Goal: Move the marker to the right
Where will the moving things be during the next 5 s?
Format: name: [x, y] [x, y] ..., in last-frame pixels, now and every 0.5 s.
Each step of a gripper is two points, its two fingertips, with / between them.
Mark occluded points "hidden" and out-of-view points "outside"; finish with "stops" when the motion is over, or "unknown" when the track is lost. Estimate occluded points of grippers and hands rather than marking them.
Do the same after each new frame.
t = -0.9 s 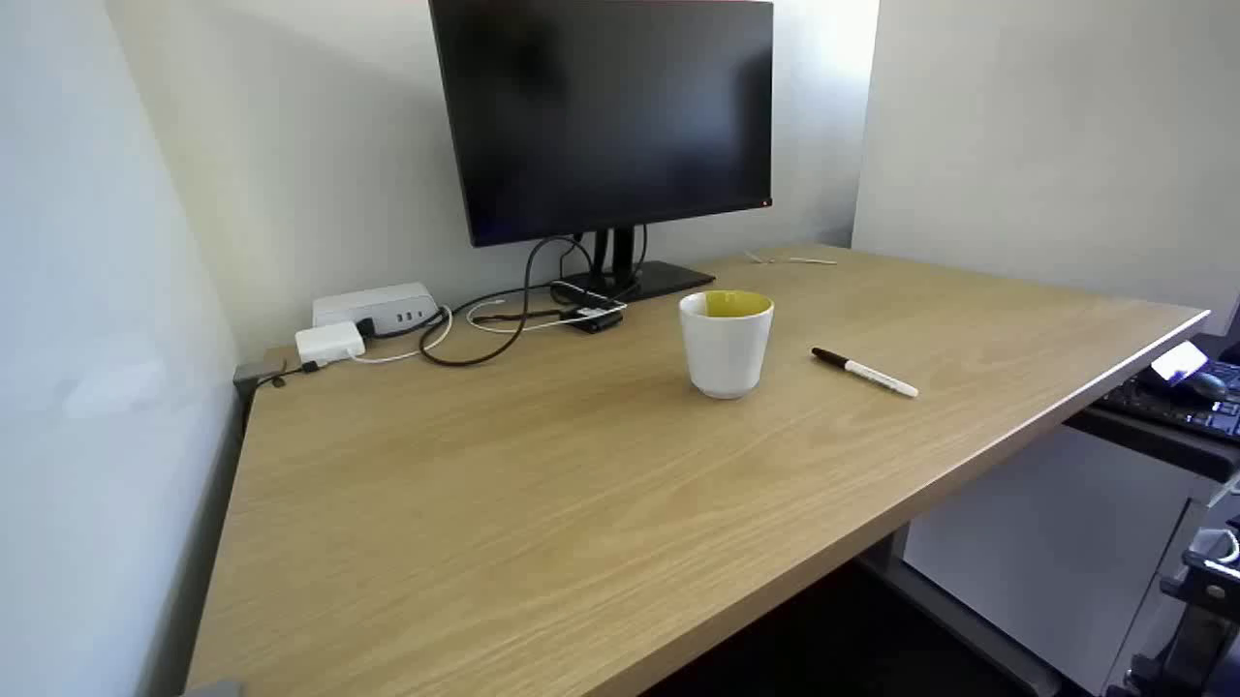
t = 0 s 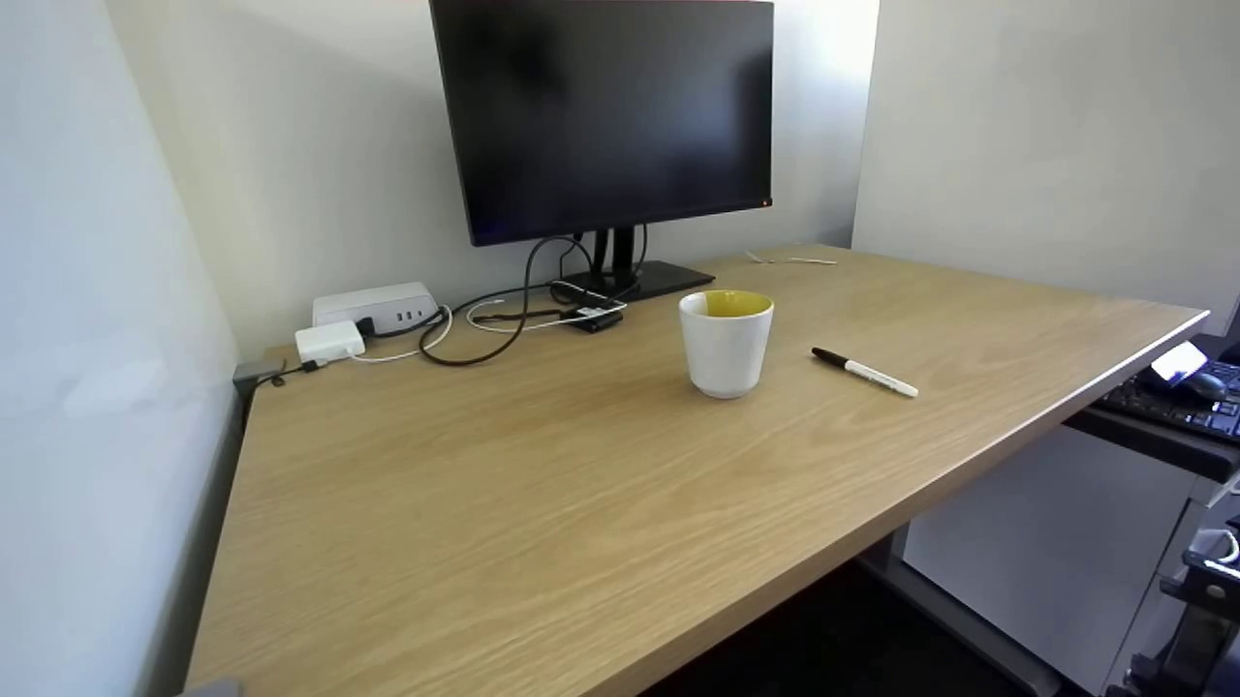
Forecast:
gripper: outside outside [997, 95]/[933, 108] [964, 190]/[905, 206] [931, 265]/[877, 285] [895, 304]/[844, 322] [877, 331]/[827, 349] [880, 351]/[830, 369] [871, 365]/[841, 375] [862, 370]/[854, 372] [859, 347]/[852, 350]

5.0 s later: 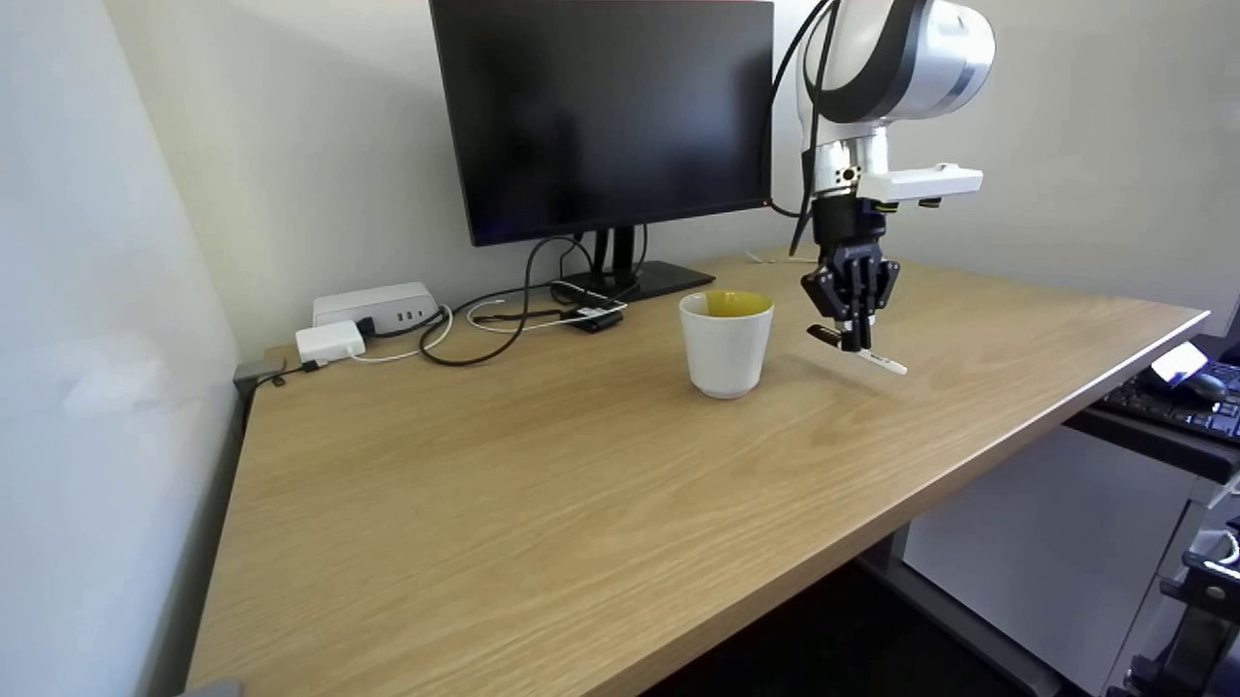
white marker with black cap: [856, 350] [885, 260] [938, 240] [965, 232] [940, 253] [930, 289] [928, 300] [924, 310] stops
gripper: [859, 347]/[852, 350] [888, 256]/[881, 258] [940, 234]/[932, 236] [973, 223]/[964, 225] [943, 252]/[935, 253] [932, 292]/[925, 293] [932, 297]/[924, 298] [937, 305]/[915, 308] [943, 244]/[893, 249] [970, 123]/[916, 132] [1002, 96]/[949, 104]

